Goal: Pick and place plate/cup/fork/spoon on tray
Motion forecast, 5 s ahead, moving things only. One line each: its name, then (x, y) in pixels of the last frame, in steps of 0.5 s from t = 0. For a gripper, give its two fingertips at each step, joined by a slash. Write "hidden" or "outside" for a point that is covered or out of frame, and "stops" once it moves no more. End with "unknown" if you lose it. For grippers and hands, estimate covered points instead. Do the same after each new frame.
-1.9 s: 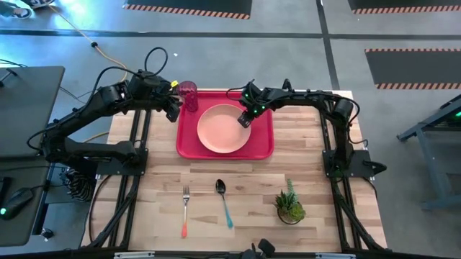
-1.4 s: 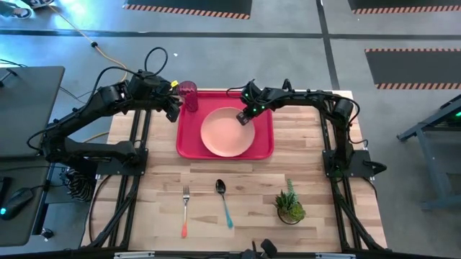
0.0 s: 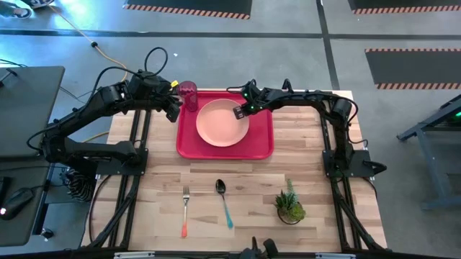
robot's right gripper: (242, 111)/(244, 111) (243, 106)/(246, 105) (237, 110)/(239, 109) (224, 129)/(226, 128) (218, 154)/(219, 153) (220, 161)/(221, 160) (220, 180)/(221, 178) (223, 191)/(225, 189) (223, 197)/(227, 194) (221, 201)/(226, 198) (221, 202)/(225, 199)

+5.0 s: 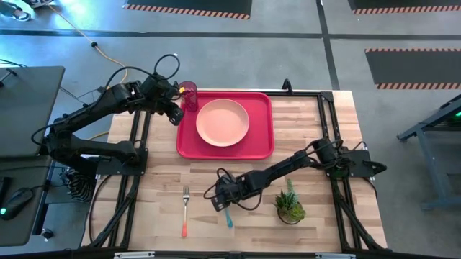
spoon with teal handle: (224, 204) (224, 204) (226, 203) (228, 202) (228, 189) (230, 170) (243, 143) (260, 115) (274, 108) (272, 116) (267, 122)
robot's right gripper: (221, 202)/(225, 199) (224, 198)/(227, 197) (227, 196)/(229, 196) (228, 195)/(228, 195) (223, 187)/(223, 187) (223, 165)/(223, 165) (236, 138)/(236, 138) (253, 110)/(253, 110) (274, 99)/(274, 99) (272, 110)/(272, 110) (266, 119)/(266, 119)

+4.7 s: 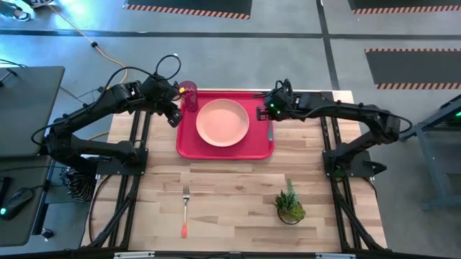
spoon with teal handle: (269, 119) (266, 124) (263, 128) stops
robot's left gripper: (177, 107)/(180, 110) (177, 107)/(180, 110) (177, 107)/(180, 110) (177, 107)/(180, 110) (177, 107)/(180, 110) (177, 107)/(180, 110) (177, 107)/(180, 110) (177, 107)/(180, 110) (177, 120)/(180, 122) (175, 134)/(178, 137) (173, 147)/(177, 148)
robot's right gripper: (268, 113)/(268, 113) (262, 123)/(262, 123) (262, 127)/(262, 127) (262, 124)/(262, 124) (262, 126)/(262, 126) (261, 126)/(262, 126) (260, 124)/(263, 124) (258, 117)/(261, 117) (249, 112)/(252, 110) (253, 112)/(256, 110) (262, 102)/(265, 100)

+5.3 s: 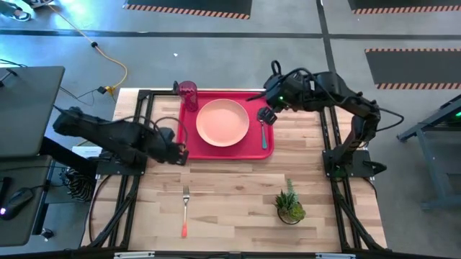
fork with orange handle: (185, 212) (185, 212) (185, 212) (185, 212) (185, 212) (186, 212) (193, 205) (204, 195) (215, 174) (226, 151) (237, 127)
robot's left gripper: (174, 157)/(179, 158) (175, 176)/(179, 176) (178, 191)/(183, 191) (182, 200)/(187, 200) (182, 204)/(186, 204) (183, 208)/(188, 207) (186, 208)/(187, 208) (201, 193)/(201, 193) (219, 163)/(219, 163) (237, 137)/(237, 137) (239, 123)/(239, 123)
robot's right gripper: (266, 97)/(269, 95) (266, 97)/(269, 94) (265, 97)/(268, 93) (265, 97)/(268, 94) (265, 97)/(267, 94) (265, 97)/(267, 94) (265, 97)/(267, 94) (265, 97)/(267, 94) (265, 97)/(267, 94) (267, 92)/(269, 89) (267, 88)/(270, 85)

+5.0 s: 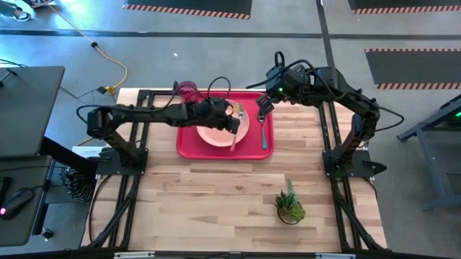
fork with orange handle: (237, 127) (240, 114) (239, 108) (243, 113) (247, 116) (249, 106) (251, 94) (256, 103) (257, 117) (255, 129) (255, 132)
robot's left gripper: (239, 123)/(239, 123) (243, 105)/(243, 105) (241, 106)/(241, 106) (243, 112)/(243, 112) (249, 113)/(249, 113) (253, 107)/(253, 107) (253, 92)/(253, 92) (260, 102)/(260, 102) (256, 115)/(256, 115) (255, 125)/(255, 125) (254, 127)/(254, 127)
robot's right gripper: (267, 88)/(270, 85) (267, 87)/(270, 85) (266, 100)/(269, 98) (266, 119)/(269, 118) (276, 94)/(279, 92) (282, 85)/(285, 83) (283, 83)/(286, 81) (282, 85)/(286, 83) stops

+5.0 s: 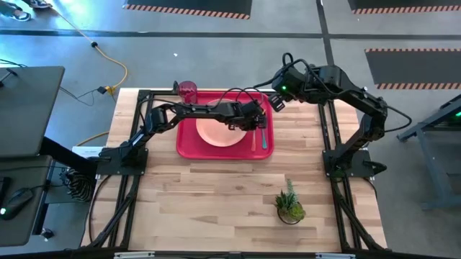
robot's left gripper: (254, 127)/(254, 127) (253, 127)/(253, 127) (252, 127)/(253, 127) (256, 126)/(257, 126) (253, 117)/(254, 117) (231, 103)/(232, 104) (204, 103)/(205, 104) (192, 113)/(192, 114) stops
robot's right gripper: (282, 87)/(285, 85) (281, 88)/(284, 85) (281, 88)/(284, 86) (280, 90)/(283, 88) (278, 96)/(281, 93) (275, 101)/(278, 100) (271, 112)/(274, 111) (257, 133)/(260, 132) (250, 138)/(253, 138) stops

